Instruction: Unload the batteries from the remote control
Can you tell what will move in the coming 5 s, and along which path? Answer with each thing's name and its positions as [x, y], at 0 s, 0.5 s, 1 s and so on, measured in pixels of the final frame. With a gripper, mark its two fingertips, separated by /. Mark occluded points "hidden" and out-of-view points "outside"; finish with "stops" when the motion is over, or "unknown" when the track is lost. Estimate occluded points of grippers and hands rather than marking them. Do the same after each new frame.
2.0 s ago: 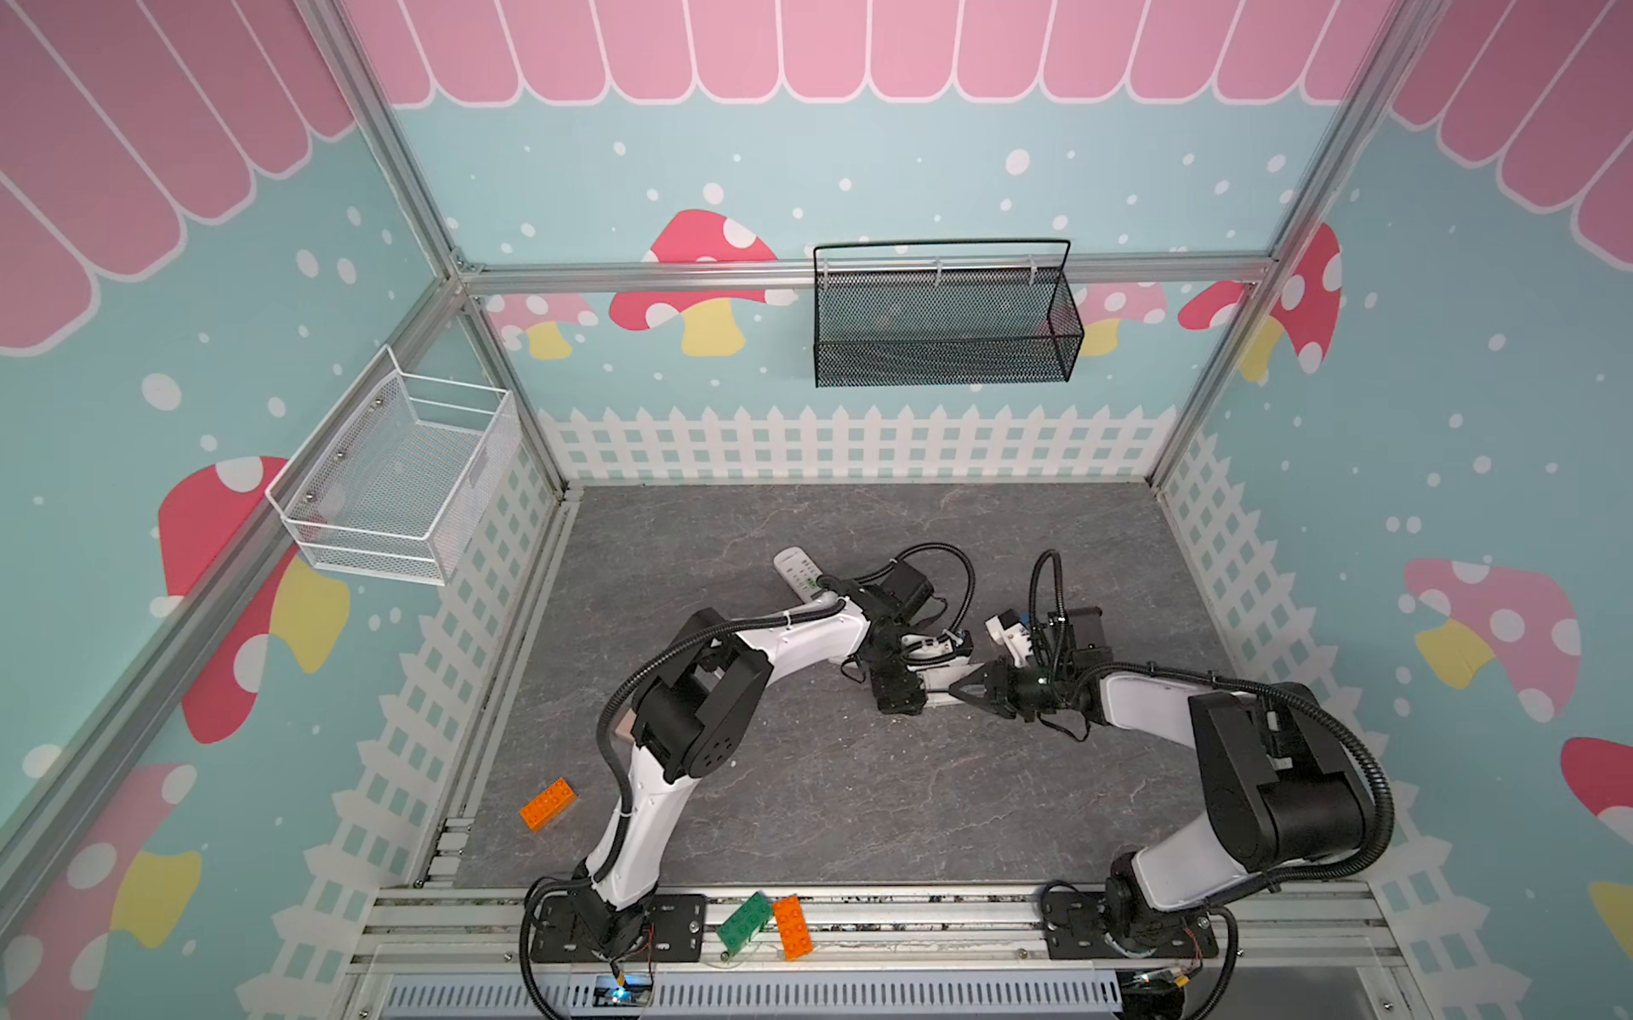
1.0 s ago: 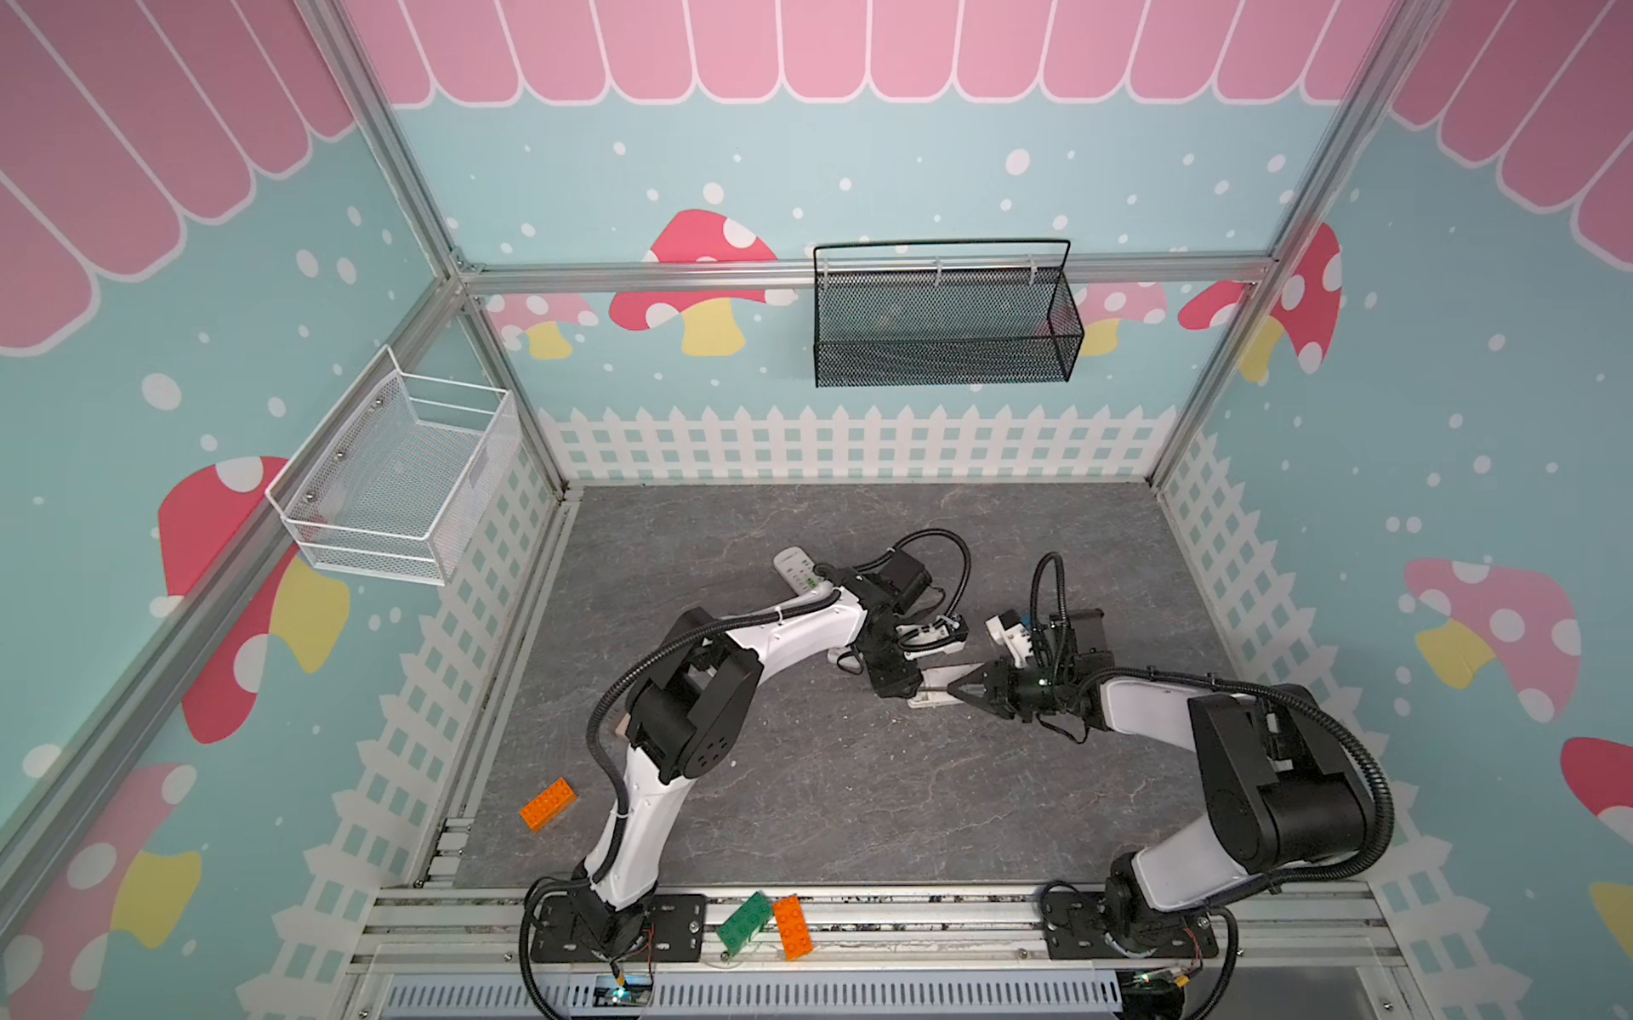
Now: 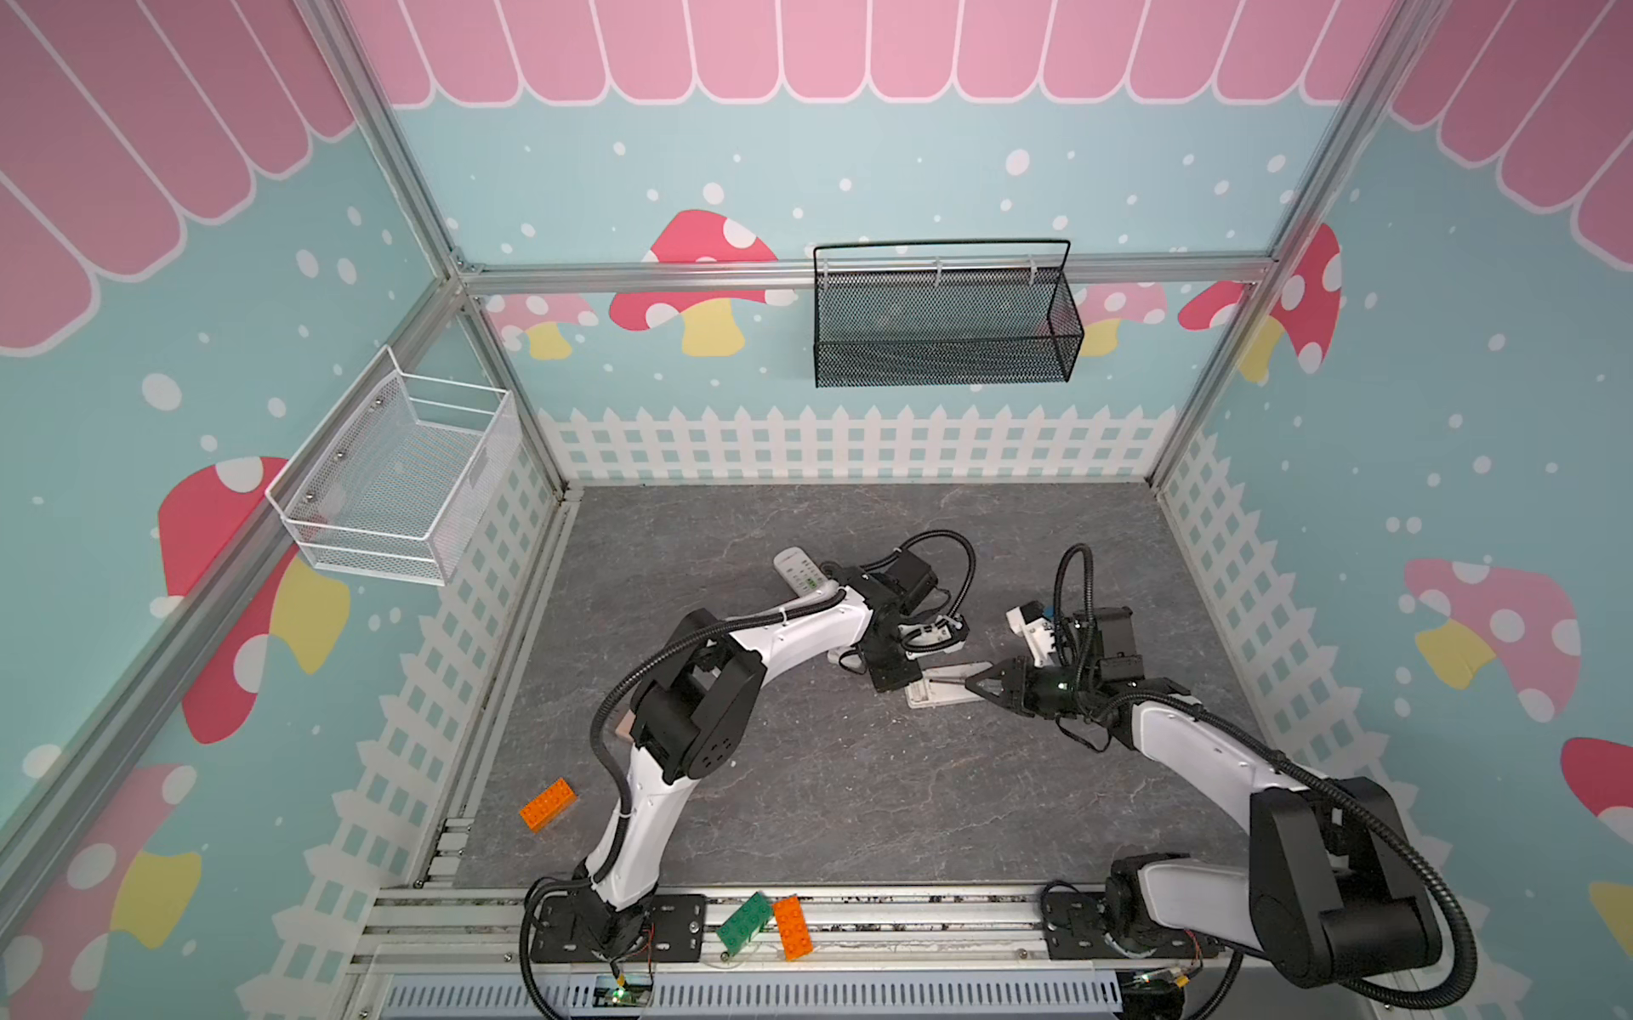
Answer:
white remote control: [952, 683] [952, 683] [952, 683] [952, 683] [952, 683] [952, 683] [953, 688] [934, 662] [829, 629] [739, 627] [720, 641]
small screwdriver with clear handle: [967, 681] [988, 706] [996, 708] [1009, 683] [1048, 657] [1081, 643] [1093, 636] [1087, 633] [1078, 642] [1067, 651] [1052, 658]
robot's left gripper: [901, 675]/[903, 678] [888, 661]/[891, 665] [887, 667]/[901, 680] [920, 635]/[946, 666] [944, 655]/[964, 702] [953, 669]/[971, 716] [955, 676]/[966, 703] [946, 660]/[962, 686] [821, 599]/[848, 615] [718, 611]/[749, 613] [703, 635]/[733, 631]
robot's right gripper: [968, 684]/[973, 686] [991, 718]/[998, 720] [995, 716]/[1002, 718] [1011, 686]/[1019, 687] [1065, 636]/[1075, 636] [1090, 634]/[1102, 633] [1093, 633]/[1105, 633] [1089, 636]/[1101, 635] [1075, 640]/[1085, 641] [1070, 644]/[1080, 647] [1054, 652]/[1062, 655]

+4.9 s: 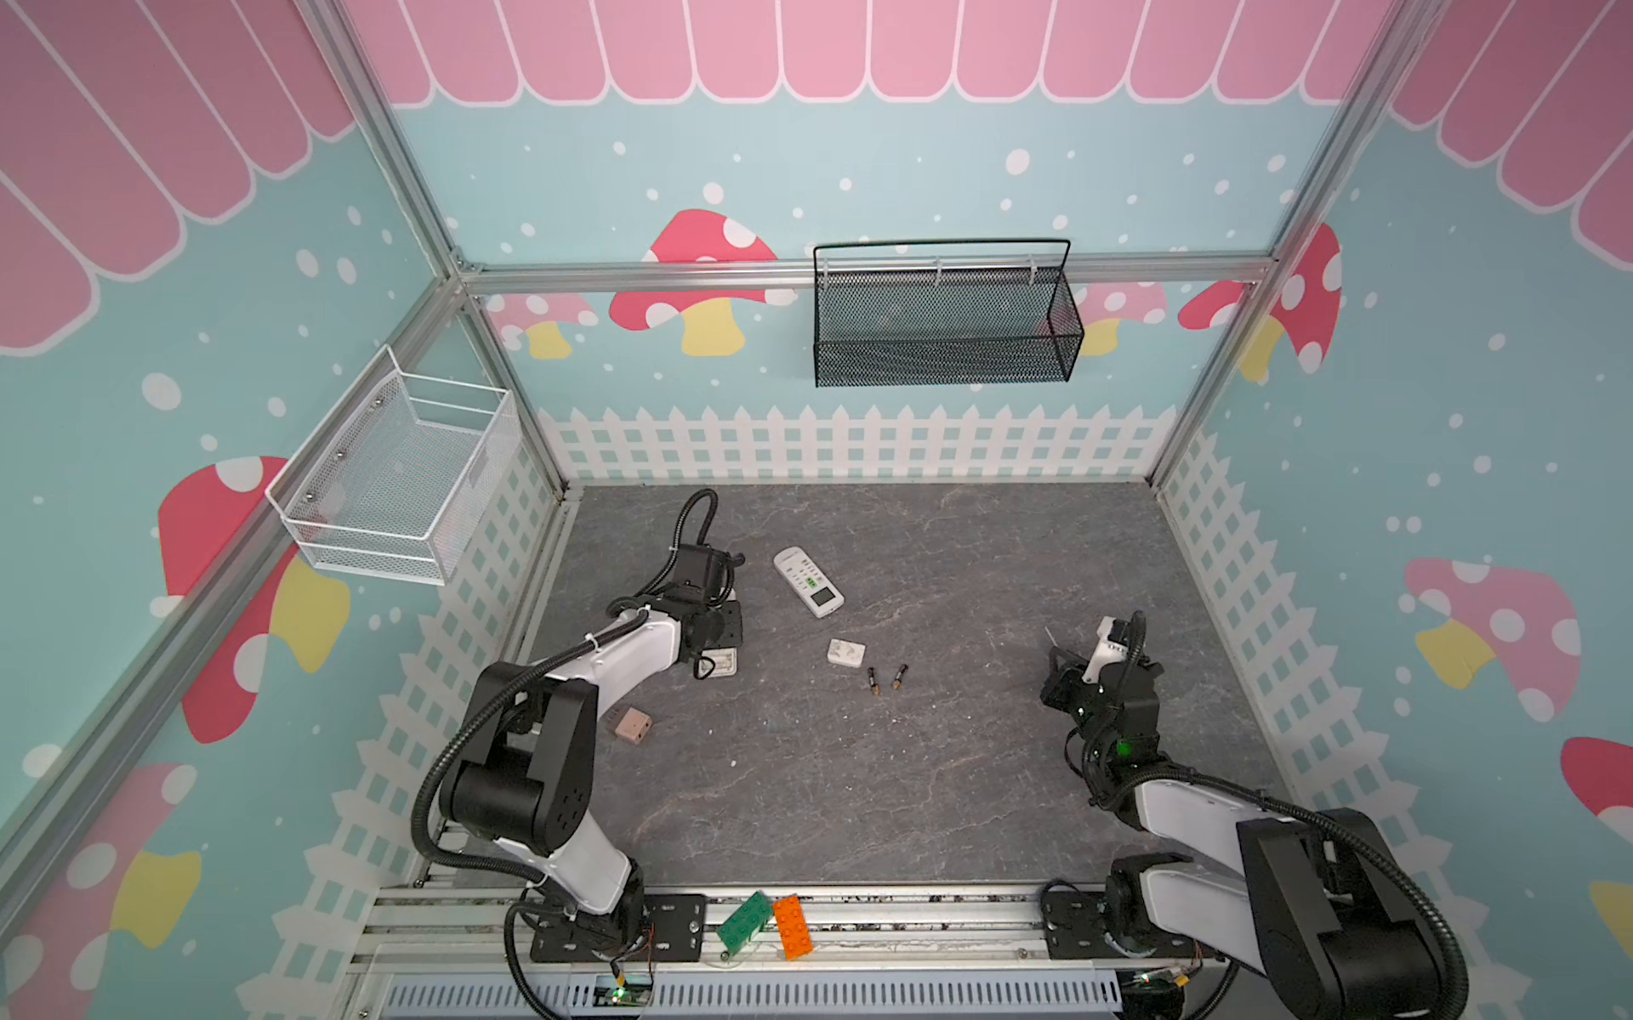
white remote control with display and green buttons: [809, 581] [809, 581] [809, 581] [809, 581] [809, 581] hidden hidden hidden [809, 581] [860, 556] [901, 556]
small screwdriver with clear handle: [1054, 655] [1044, 671] [1036, 660] [1013, 660] [990, 660] stops
robot's left gripper: [703, 626]/[732, 623] [691, 641]/[749, 633] [710, 578]/[769, 574] [726, 584]/[785, 578] [750, 598]/[808, 590] [783, 604]/[841, 592] [791, 608]/[846, 596] [791, 605]/[837, 592] [800, 599]/[830, 591] [843, 586]/[873, 586] [881, 569]/[909, 583]
robot's right gripper: [1056, 651]/[1064, 654] [1043, 666]/[1051, 670] [1035, 659]/[1046, 664] [1029, 655]/[1043, 661] [1022, 634]/[1051, 643] [1037, 628]/[1094, 645] [1031, 650]/[1087, 661] [1028, 660]/[1079, 669] [1028, 661]/[1075, 667] [1033, 633]/[1083, 622] [1028, 649]/[1067, 607]

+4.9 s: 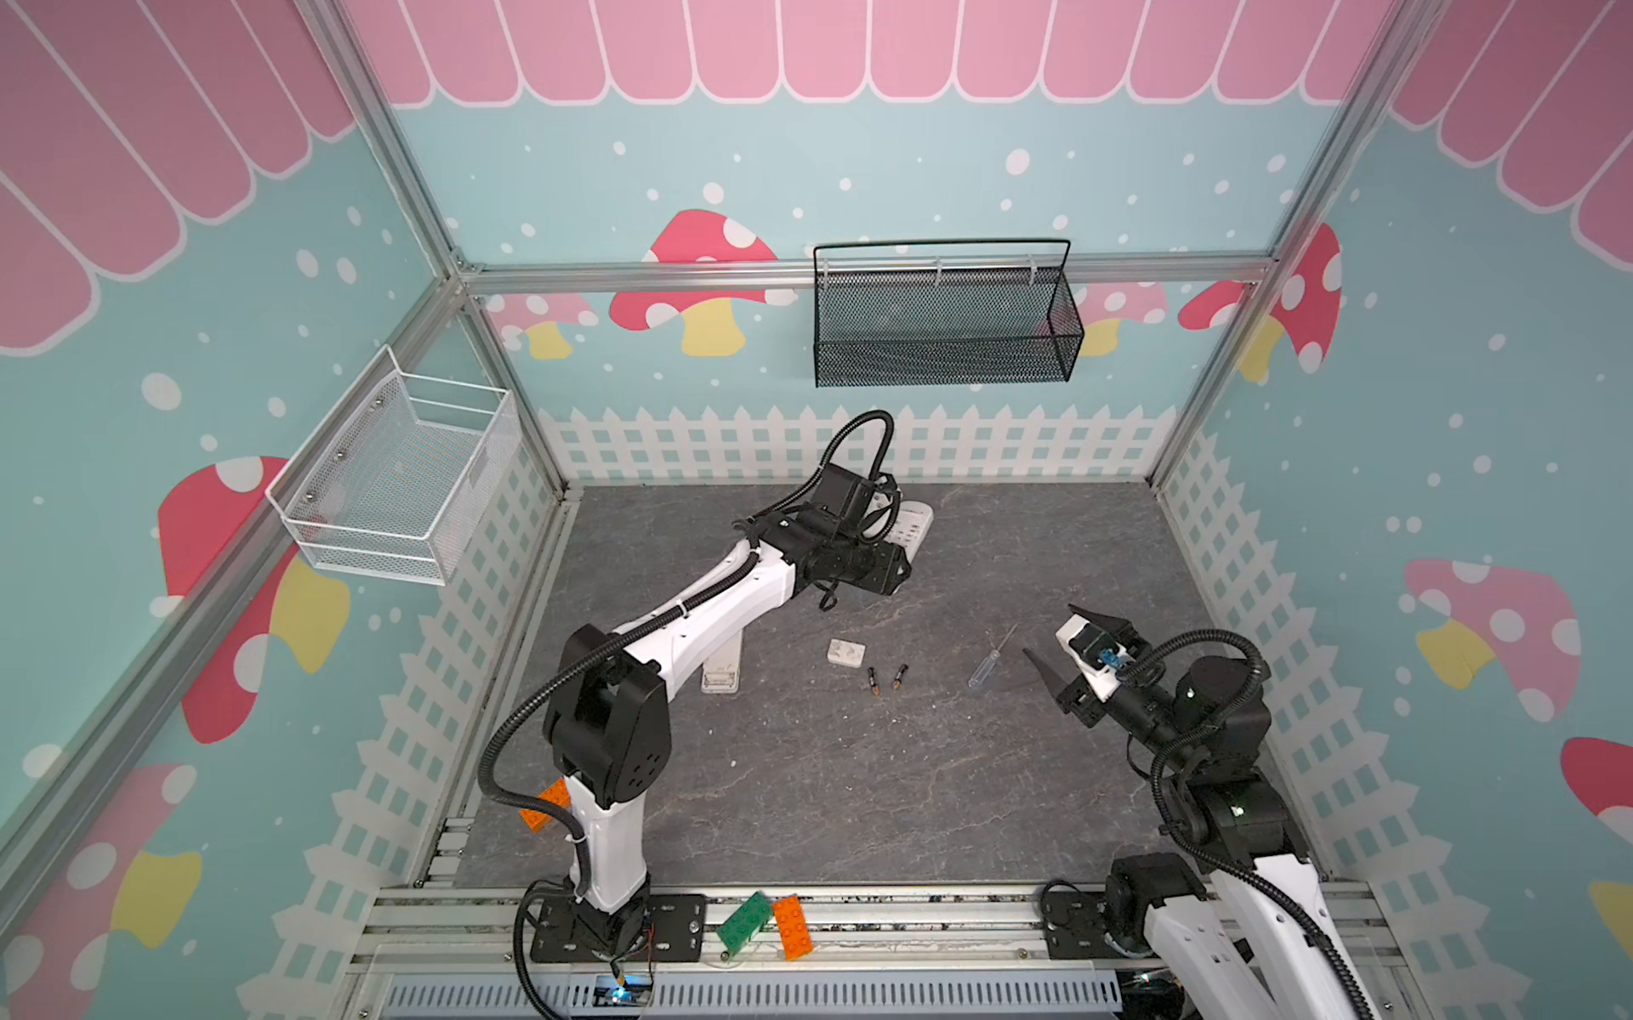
white remote control with display and green buttons: [896, 543] [921, 607] [949, 653] [949, 664] [949, 672] [933, 667] [923, 664] [924, 663] [904, 639] [848, 588] [800, 571]
white battery cover: hidden hidden hidden hidden hidden hidden [949, 683] [951, 685] [930, 659] [877, 598] [831, 573]
robot's left gripper: [876, 561]/[905, 570] [888, 613]/[905, 639] [912, 648]/[921, 677] [920, 660]/[928, 690] [920, 657]/[930, 692] [916, 629]/[920, 683] [905, 595]/[910, 648] [918, 628]/[920, 659] [910, 633]/[912, 642] [839, 574]/[845, 577] [787, 567]/[792, 565]
robot's right gripper: [1027, 649]/[1068, 608] [1037, 646]/[1063, 603] [1010, 666]/[1020, 625] [982, 670]/[986, 643] [979, 671]/[981, 660] [950, 680]/[955, 667] [934, 690]/[937, 678] [935, 680]/[938, 668] [944, 686]/[962, 650] [953, 640]/[980, 631] [879, 572]/[899, 572]

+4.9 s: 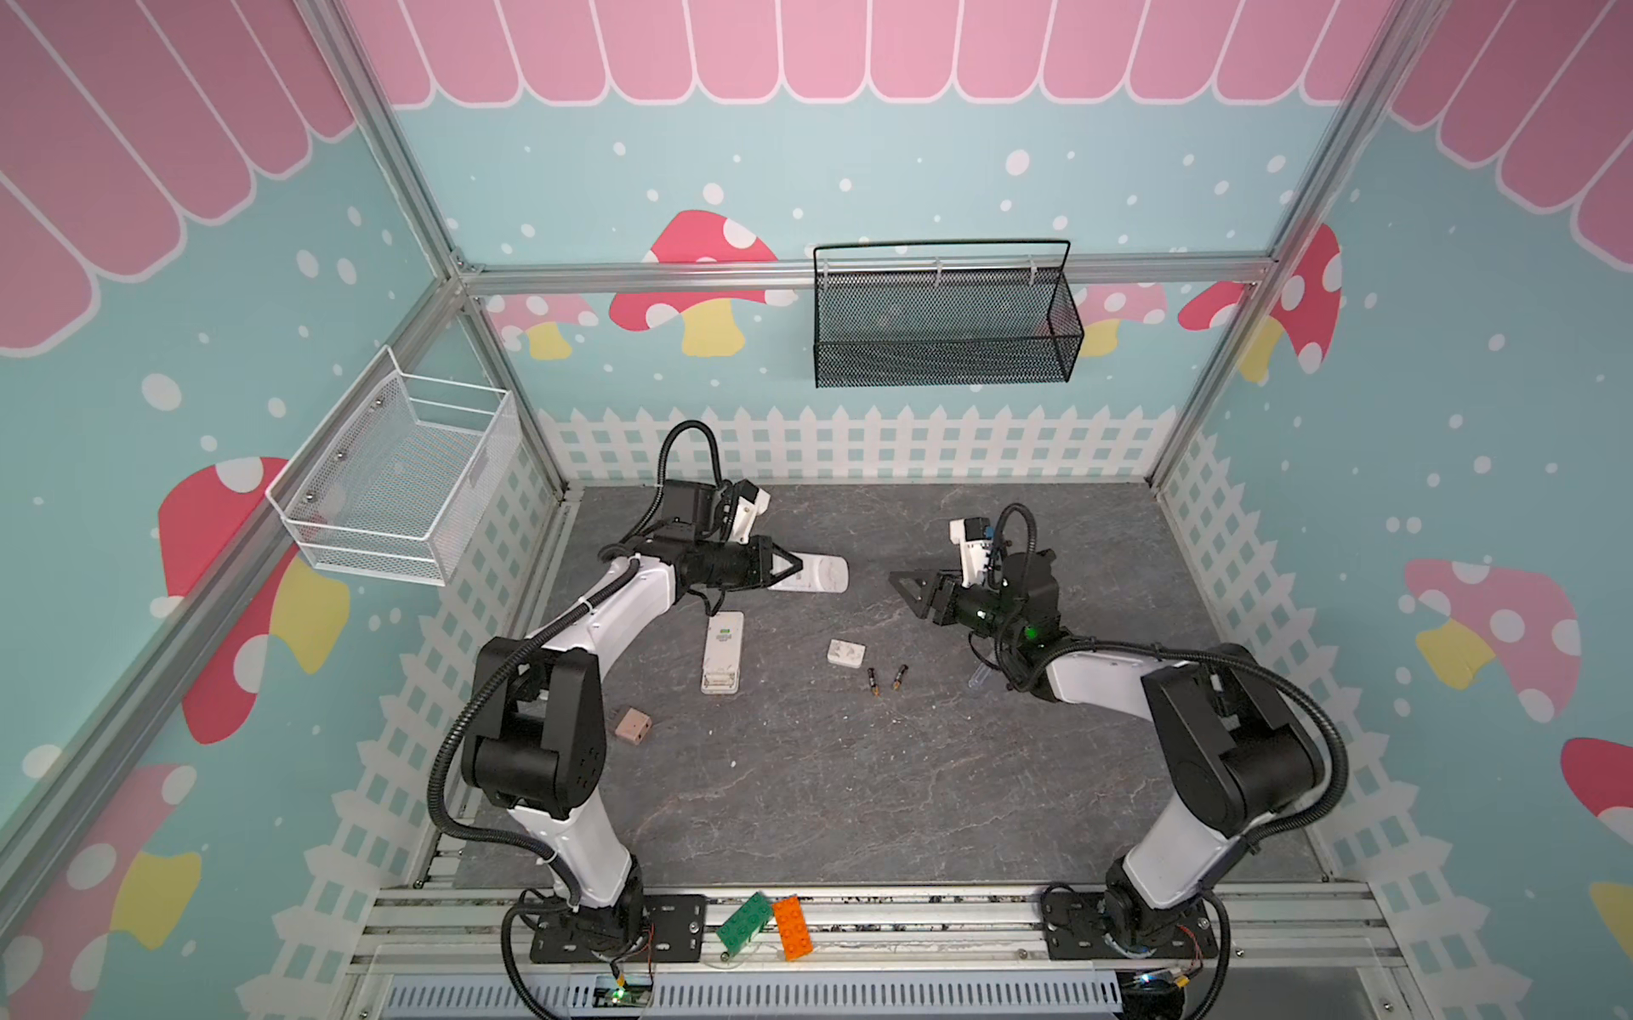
robot's right gripper: [892, 574]/[913, 573] [842, 570]/[860, 573] [830, 566]/[844, 570] [823, 572]/[834, 575] [826, 576]/[836, 578] [822, 578]/[831, 581] [819, 576]/[829, 579] [827, 572]/[834, 574] [835, 569]/[839, 571] [847, 566]/[852, 568] [843, 591]/[845, 591]

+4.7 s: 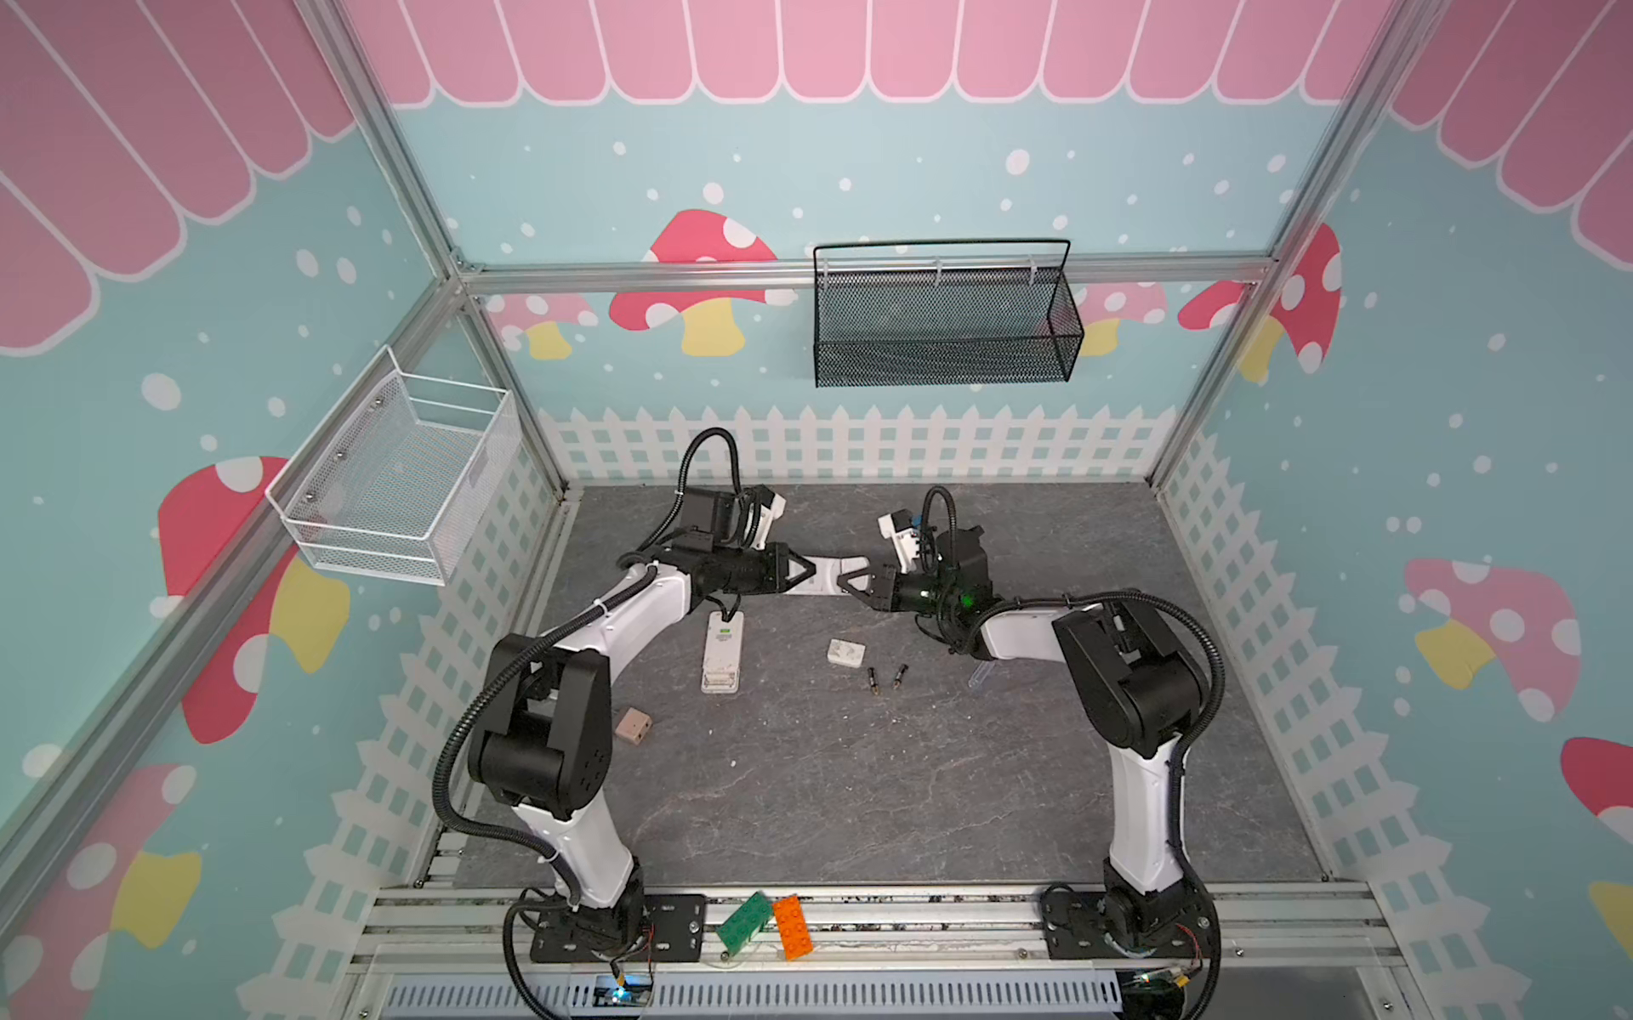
white remote control with display and green buttons: [824, 576] [833, 575] [842, 574] [854, 580] [875, 610] [867, 639] [848, 717] [836, 740] stops
small screwdriver with clear handle: [990, 660] [990, 660] [990, 660] [990, 660] [990, 660] [990, 660] [990, 660] [992, 640] [961, 618] [914, 648] [880, 660]
white battery cover: [855, 576] [862, 596] [869, 616] [875, 632] stops
robot's left gripper: [805, 570]/[812, 570] [785, 577]/[792, 577] [794, 565]/[801, 566] [851, 571]/[857, 571] [872, 600]/[878, 600] [861, 629]/[867, 627] [839, 708]/[846, 708] [814, 725]/[830, 724] [771, 710]/[815, 706] [778, 636]/[811, 651] [804, 638]/[830, 638]
robot's right gripper: [839, 578]/[841, 579] [857, 597]/[861, 597] [883, 597]/[900, 597] [970, 617]/[996, 620] [988, 671]/[1015, 677] [974, 658]/[1002, 666] [982, 668]/[996, 671] [996, 664]/[1005, 665] [970, 633]/[978, 629] [933, 672]/[938, 663] [924, 683]/[928, 672]

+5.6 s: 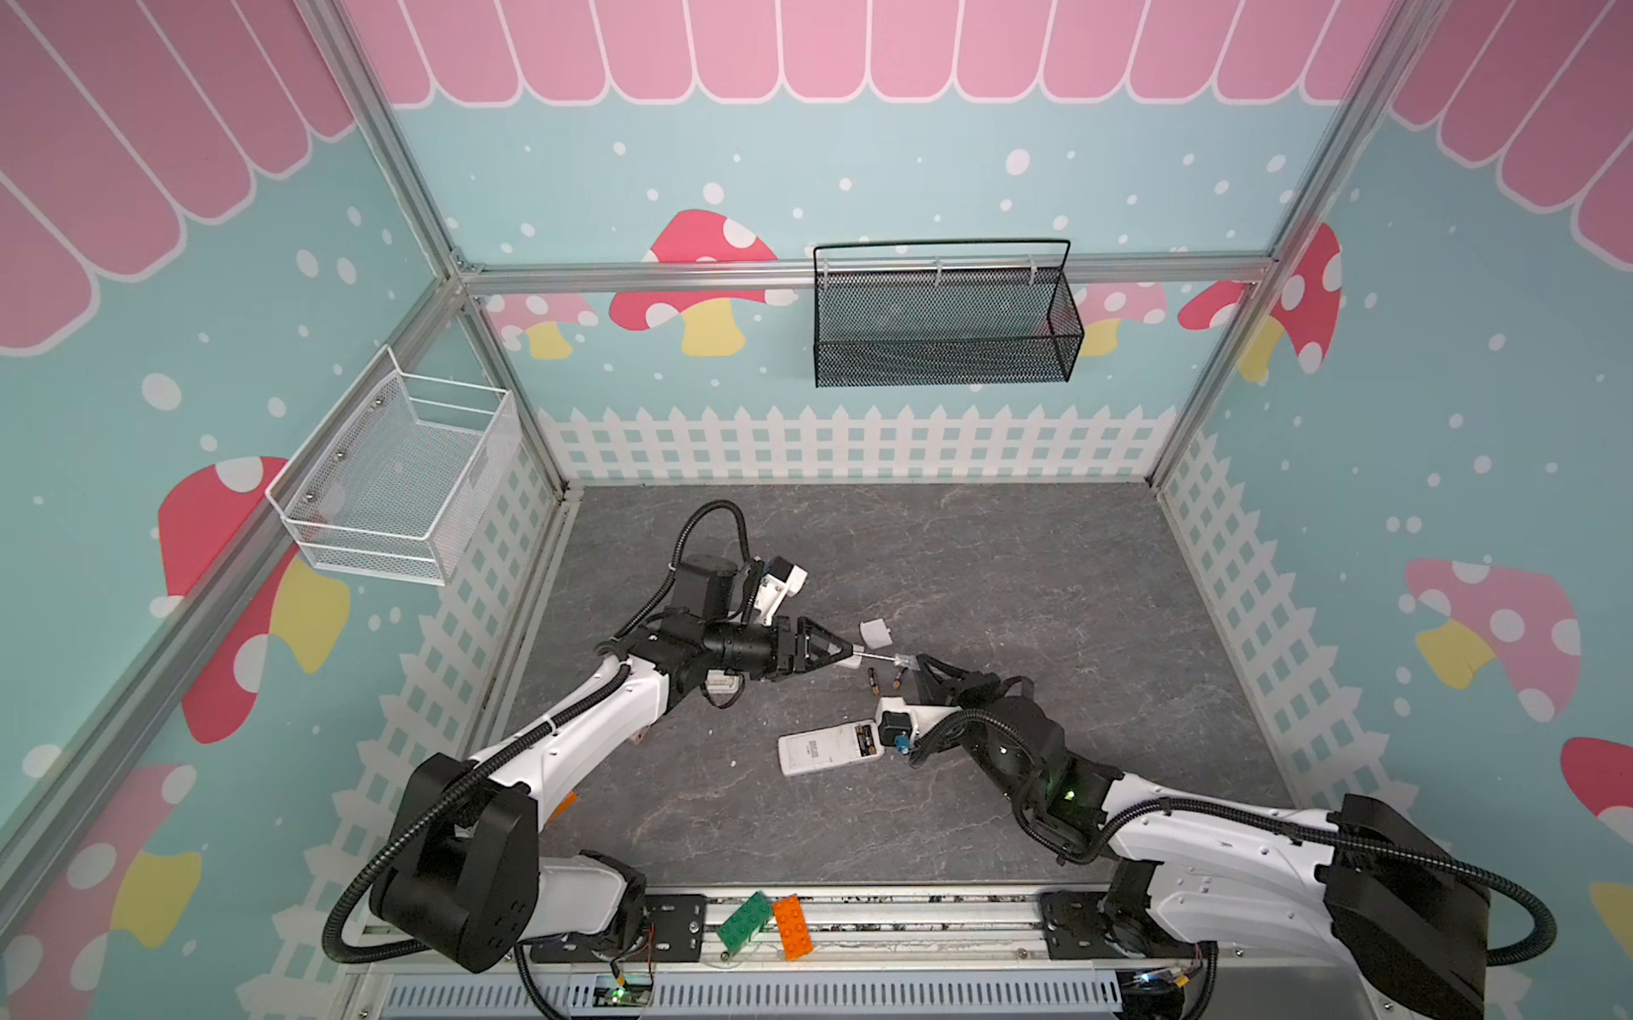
small screwdriver with clear handle: [873, 655] [867, 658] [865, 655] [852, 617] [829, 596] [818, 589] [819, 595] [823, 600] [839, 603] [912, 613] [973, 660]
robot's left gripper: [829, 658]/[850, 651] [846, 657]/[855, 652] [856, 648]/[857, 648] [809, 602]/[810, 601] [772, 577]/[772, 577] [772, 588]/[772, 589] [776, 589]/[777, 589] [781, 591]/[781, 591] [769, 583]/[777, 592] [766, 558]/[788, 582] [838, 643]/[859, 699]
robot's right gripper: [918, 666]/[921, 657] [915, 666]/[917, 658] [913, 669]/[918, 652] [926, 656]/[978, 606] [896, 602]/[941, 579] [864, 573]/[879, 575] [834, 588]/[838, 593] [814, 593]/[814, 595] [834, 600]/[834, 600] [915, 605]/[917, 600] [970, 665]/[976, 656]

